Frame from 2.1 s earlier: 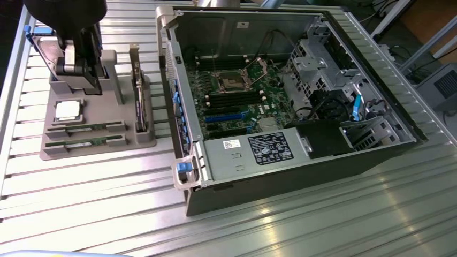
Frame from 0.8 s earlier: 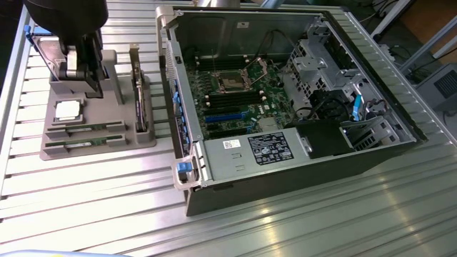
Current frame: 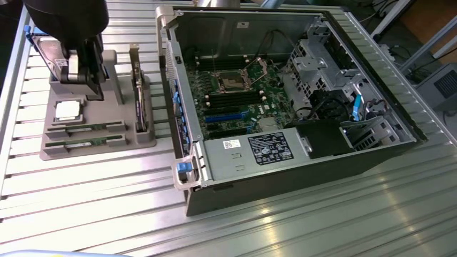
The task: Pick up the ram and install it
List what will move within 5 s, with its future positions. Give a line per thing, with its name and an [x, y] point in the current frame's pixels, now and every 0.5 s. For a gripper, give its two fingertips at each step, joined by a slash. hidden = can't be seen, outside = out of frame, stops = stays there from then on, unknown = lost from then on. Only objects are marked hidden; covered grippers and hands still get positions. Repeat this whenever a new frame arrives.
gripper: [93, 112]/[85, 125] [94, 114]/[86, 126] [94, 115]/[86, 128] [95, 117]/[87, 130] [93, 118]/[85, 131] [92, 119]/[84, 132] [92, 120]/[84, 133] [91, 122]/[83, 134] [91, 123]/[83, 136] stops

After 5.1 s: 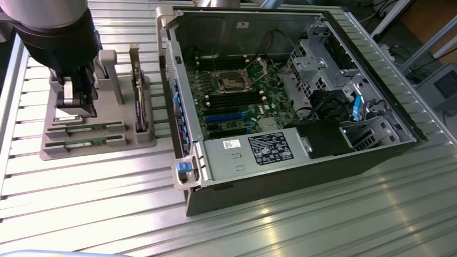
gripper: [89, 127]/[82, 140] [89, 129]/[82, 142] [89, 132]/[82, 145] [90, 134]/[83, 146] [90, 136]/[83, 149] [90, 138]/[83, 150] [90, 139]/[83, 152] [91, 143]/[84, 156] [91, 146]/[84, 158] [91, 148]/[84, 161] [90, 150]/[84, 163]

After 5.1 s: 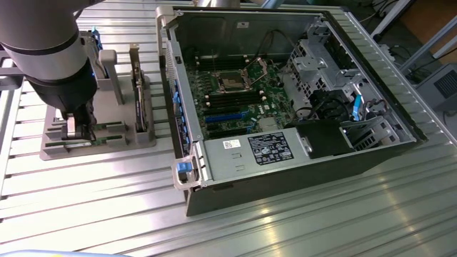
gripper: [90, 150]/[84, 163] [91, 153]/[85, 165] [92, 155]/[86, 168] [92, 157]/[86, 170] [91, 159]/[86, 172] [92, 160]/[86, 173] [90, 165]/[88, 169] [89, 166]/[89, 167] [89, 166]/[89, 167] [87, 162]/[86, 164] [85, 159]/[84, 160]

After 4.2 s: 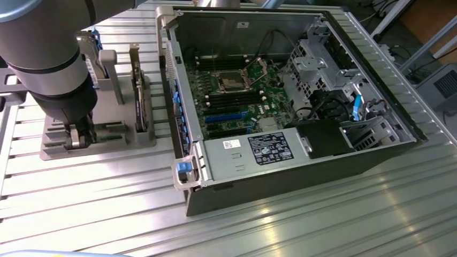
green RAM stick: [83, 141] [81, 139] [79, 136] [77, 133] [74, 130] [72, 127] [69, 123] [67, 120] [64, 116] [62, 112] [59, 107]
gripper: [89, 165]/[88, 166] [86, 161]/[85, 162] [84, 157]/[83, 159] [82, 154]/[81, 156] [80, 153]/[80, 154] [78, 149]/[77, 150] [75, 145]/[75, 146] [73, 141]/[72, 142] [70, 137]/[69, 138] [67, 133]/[66, 134] [65, 129]/[64, 130]

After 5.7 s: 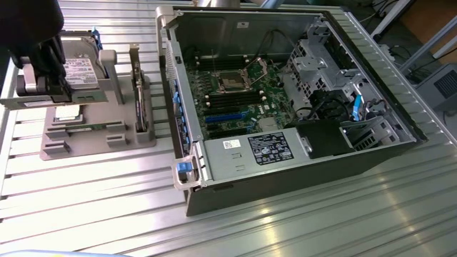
green RAM stick: [54, 100] [50, 95] [47, 91] [44, 89] [44, 88] [46, 87] [49, 87] [54, 86] [59, 86] [64, 86] [69, 86]
gripper: [60, 122]/[59, 123] [57, 118]/[56, 119] [54, 113]/[53, 114] [51, 109]/[50, 110] [51, 109]/[50, 110] [52, 109]/[52, 110] [55, 109]/[54, 110] [59, 109]/[58, 110] [63, 109]/[62, 110] [66, 109]/[65, 111] [70, 109]/[69, 111]

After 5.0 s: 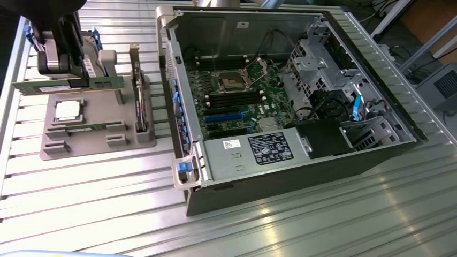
green RAM stick: [69, 86] [73, 85] [78, 85] [84, 85] [90, 84] [93, 84] [97, 84] [100, 84] [104, 84] [108, 83] [112, 83]
gripper: [70, 109]/[69, 111] [73, 110]/[72, 111] [77, 110]/[76, 111] [81, 110]/[80, 111] [85, 110]/[85, 111] [88, 110]/[87, 111] [91, 110]/[90, 112] [94, 110]/[93, 112] [97, 111]/[96, 112] [101, 111]/[100, 112] [104, 111]/[104, 112]

